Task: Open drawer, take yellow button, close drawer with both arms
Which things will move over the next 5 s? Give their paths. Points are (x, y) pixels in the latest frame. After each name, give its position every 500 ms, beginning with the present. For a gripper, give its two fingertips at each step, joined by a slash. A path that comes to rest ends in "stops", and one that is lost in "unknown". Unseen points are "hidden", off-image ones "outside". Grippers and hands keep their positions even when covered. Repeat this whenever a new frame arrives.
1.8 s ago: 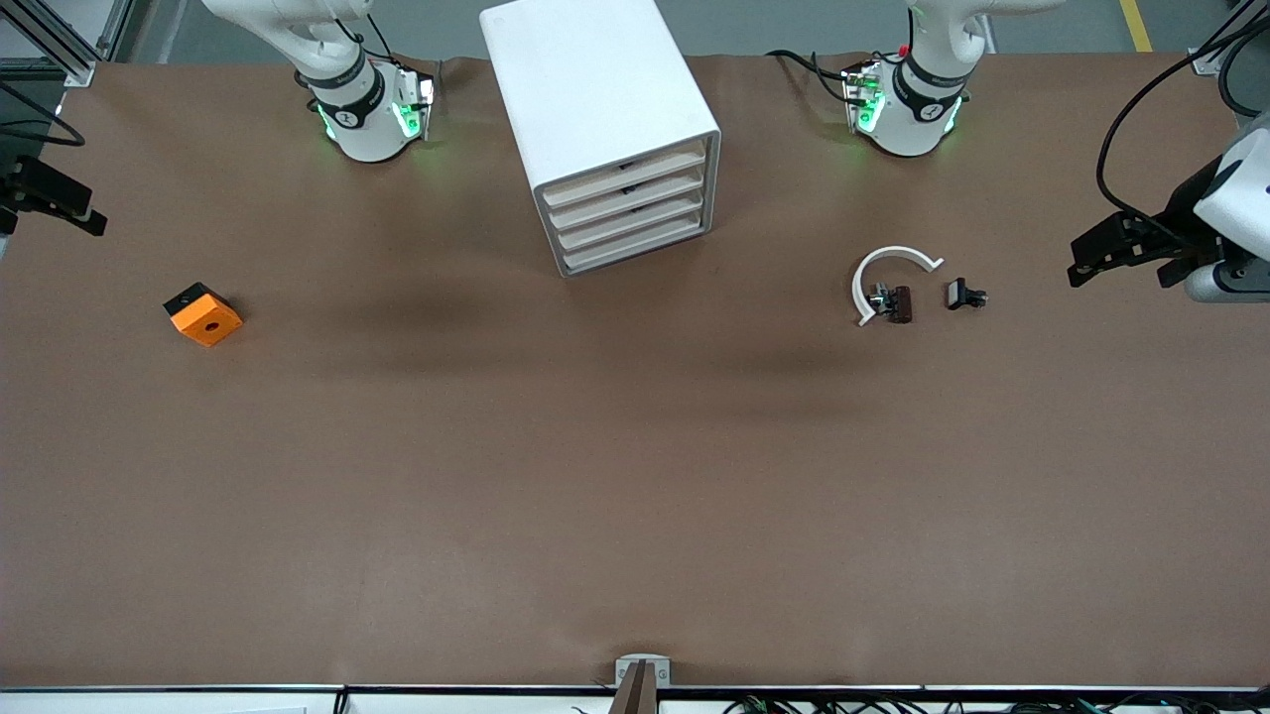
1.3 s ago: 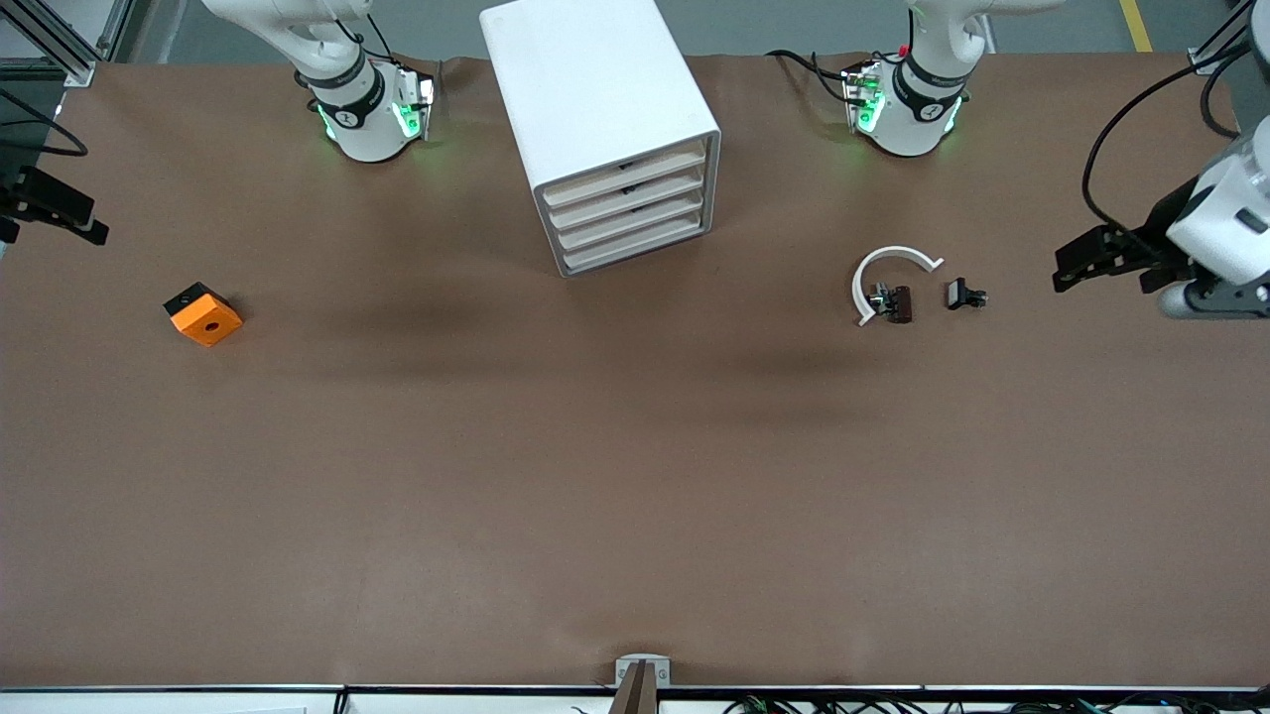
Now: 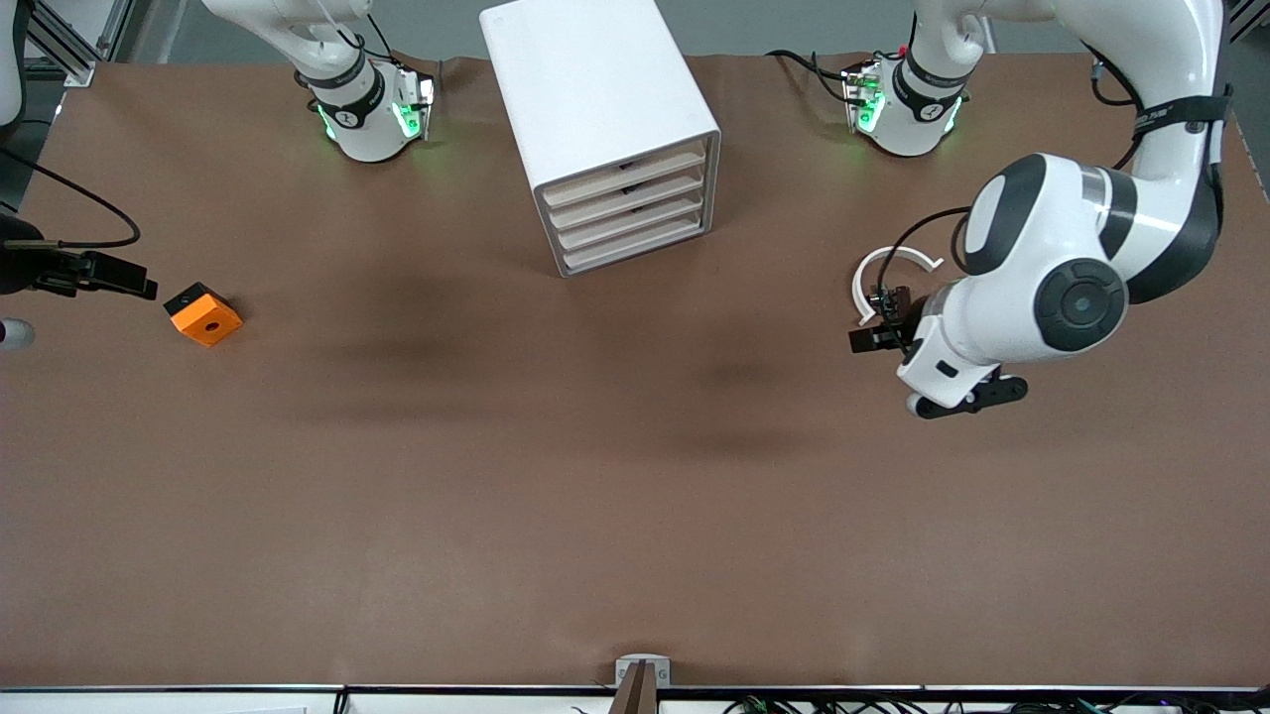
robot's left gripper: (863, 339)/(926, 326) (810, 320)/(866, 290) (779, 312)/(824, 268) (762, 293)/(797, 244) (751, 281)/(774, 232) (735, 254)/(750, 210) (711, 223)/(719, 193) (698, 208)/(702, 184) (685, 187)/(689, 166) (681, 169)/(684, 150) (677, 153)/(679, 139)

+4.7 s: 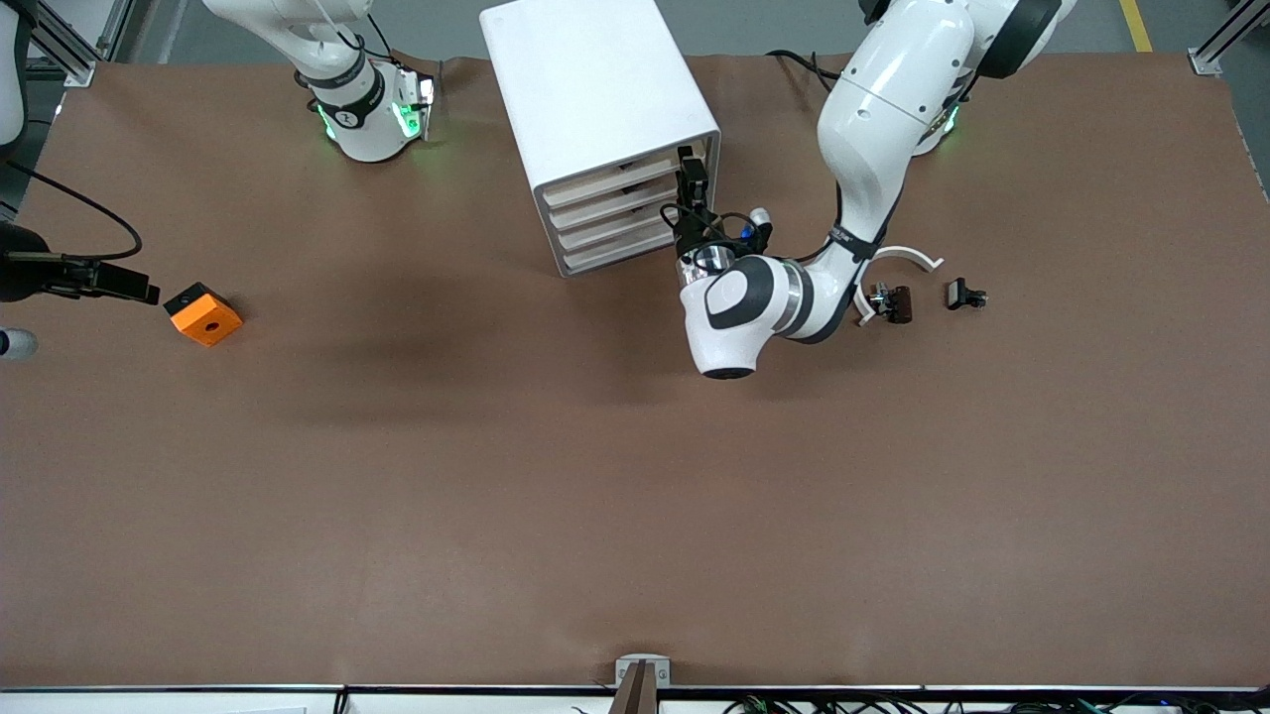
white top drawer: (607, 121) (607, 121) (607, 121) (610, 129) (622, 165) (634, 191) (642, 213) stops
yellow push button with dark body: hidden hidden hidden hidden (648, 179) (662, 205) (670, 225) stops
robot's left gripper: (679, 161)/(681, 144) (677, 150)/(678, 139) (677, 146)/(678, 143) (679, 152)/(680, 148) (694, 182)/(695, 177) (707, 211)/(708, 203) (718, 237)/(719, 229) (718, 249)/(723, 224) (723, 274)/(741, 229) (734, 301)/(766, 250) (746, 336)/(785, 286)
robot's right gripper: (82, 290)/(154, 296) (82, 289)/(154, 296) (84, 289)/(155, 296) (106, 287)/(176, 301) (171, 285)/(238, 306) (342, 253)/(402, 288) (494, 212)/(547, 251) (572, 203)/(622, 241) (612, 205)/(660, 243) (633, 207)/(679, 245) (635, 215)/(681, 253)

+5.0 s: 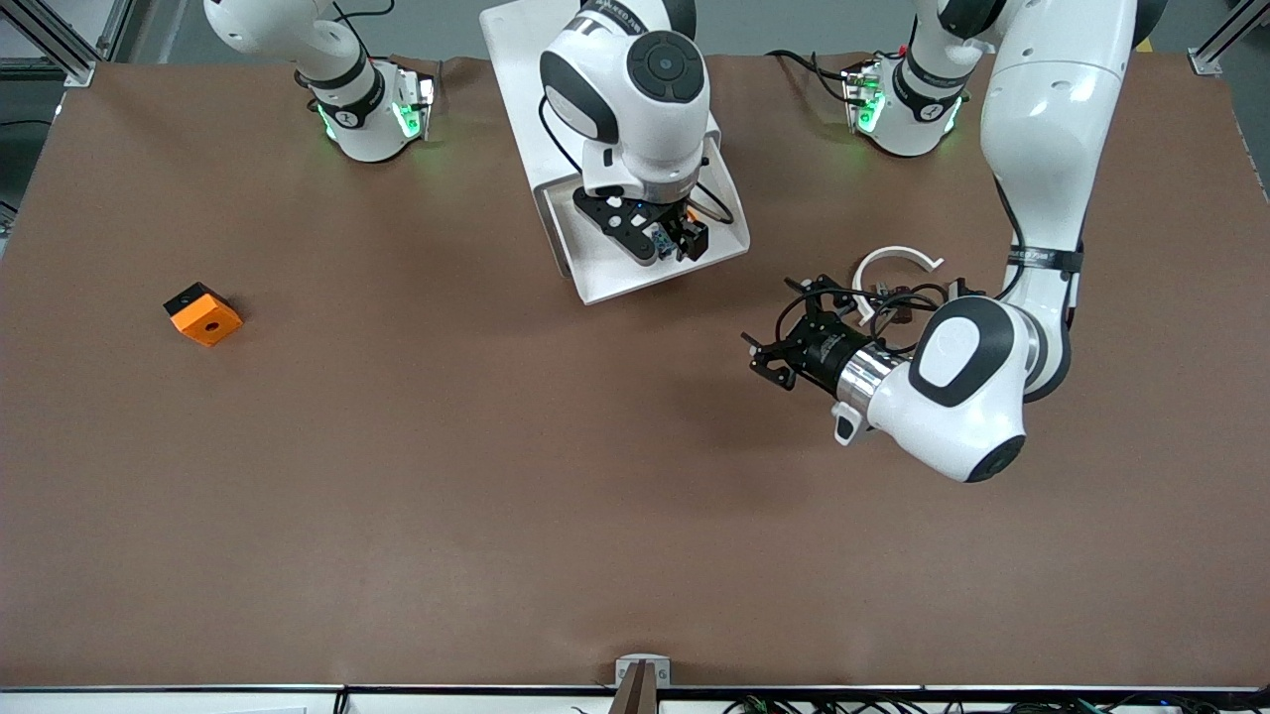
yellow push button with dark body: (671, 228) (671, 228) (671, 228) (672, 229) (674, 232) (655, 239) (631, 248) (583, 268) (400, 349) (255, 413) (210, 433)
robot's left gripper: (745, 332)/(784, 282) (758, 370)/(801, 328) (759, 391)/(810, 358) (739, 403)/(795, 376) (733, 404)/(790, 377) (732, 406)/(789, 379) (733, 407)/(789, 380) (731, 411)/(787, 384) (688, 377)/(745, 355) (660, 328)/(717, 310) (646, 295)/(703, 277)
robot's right gripper: (635, 215)/(681, 252) (644, 217)/(690, 253) (645, 218)/(691, 254) (643, 221)/(689, 256) (644, 224)/(686, 256) (655, 236)/(675, 251) (648, 238)/(669, 254) (555, 277)/(581, 291) (376, 370)/(404, 378) (218, 437)/(244, 441) (178, 453)/(203, 455)

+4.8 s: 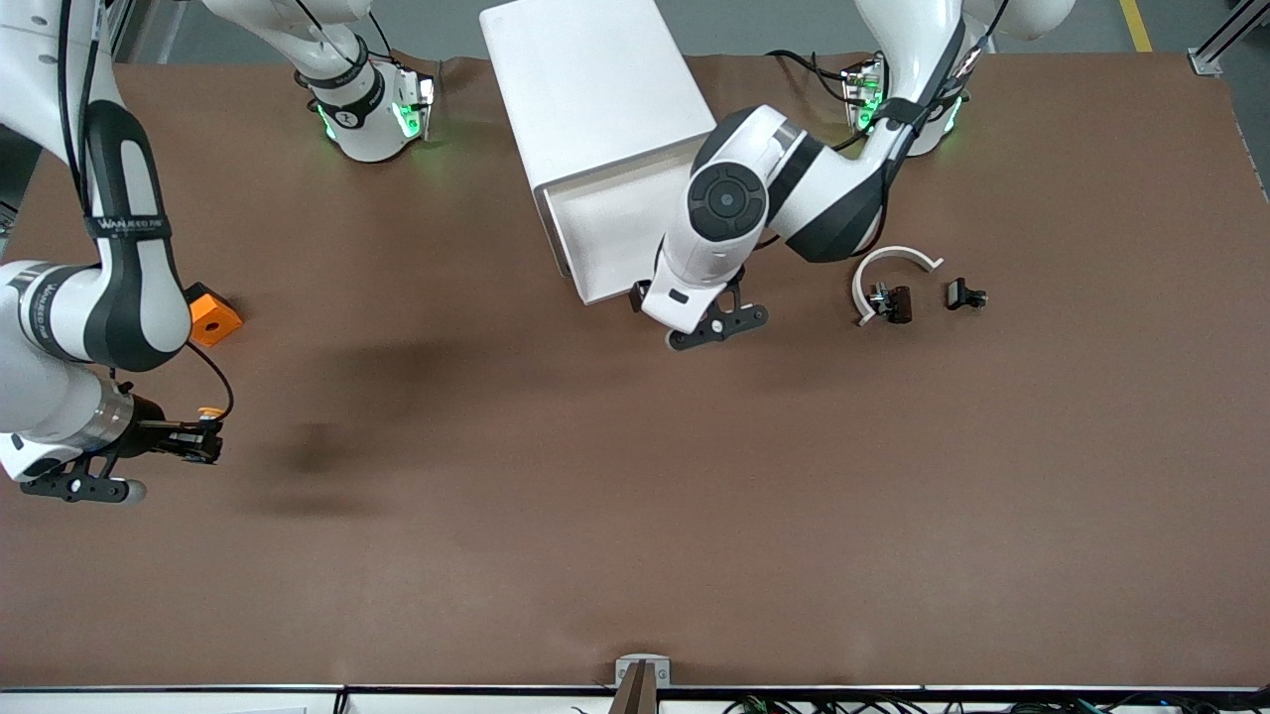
white top drawer: (643, 216) (638, 205) (634, 194) (626, 175) (615, 143) (609, 127) stops
robot's left gripper: (651, 304)/(708, 287) (643, 288)/(699, 271) (629, 273)/(685, 255) (614, 253)/(668, 235) (598, 229)/(652, 212) (591, 213)/(644, 197) (587, 203)/(641, 188) (587, 205)/(641, 190) (614, 257)/(669, 235) (679, 299)/(737, 277) (796, 301)/(859, 286)
robot's right gripper: (187, 450)/(213, 453) (184, 451)/(208, 453) (197, 455)/(219, 456) (196, 456)/(227, 458) (154, 448)/(209, 449) (117, 365)/(181, 368) (64, 317)/(143, 318) (49, 311)/(137, 312) (29, 258)/(114, 270) (3, 215)/(91, 221) (26, 206)/(107, 213)

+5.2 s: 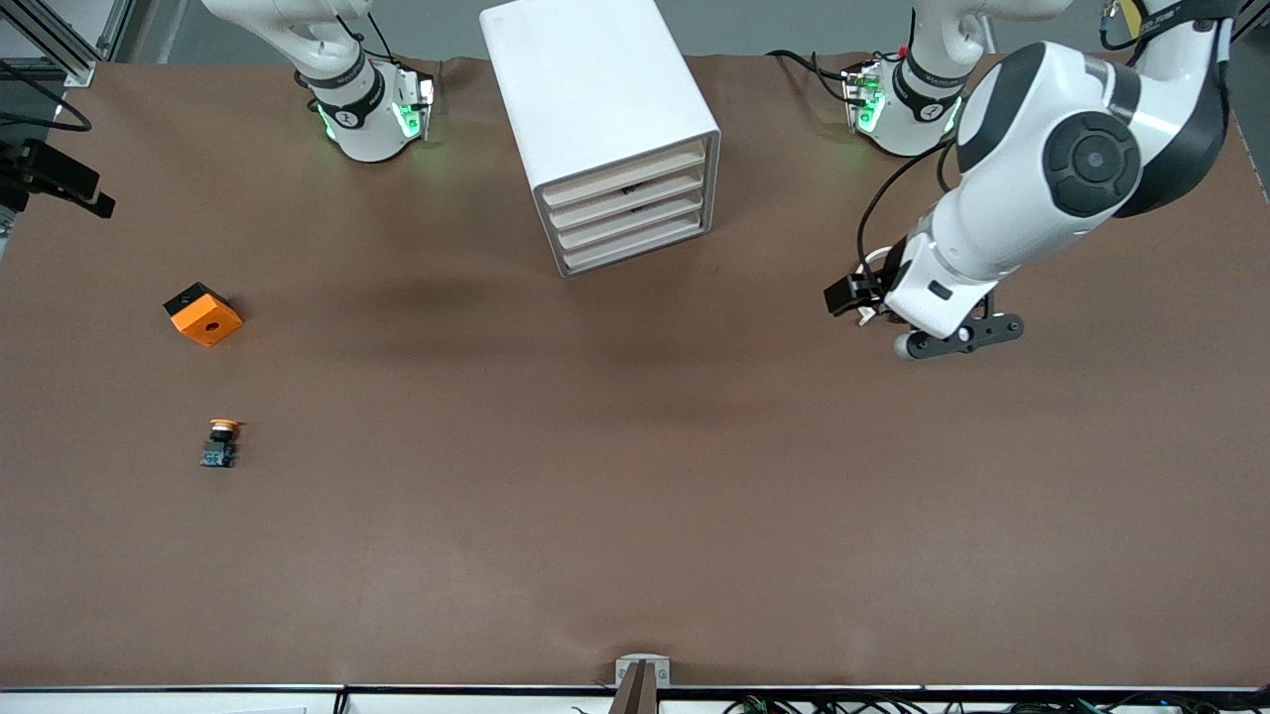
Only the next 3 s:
robot's left gripper: (834, 308)/(899, 295) (902, 299)/(970, 292) (950, 286)/(1021, 286) (1018, 262)/(1093, 265) (1066, 266)/(1148, 269) (1068, 265)/(1150, 265) (1066, 257)/(1149, 258)
robot's right gripper: (28, 204)/(108, 210) (19, 199)/(100, 205) (14, 196)/(96, 203) (5, 194)/(88, 200) stops

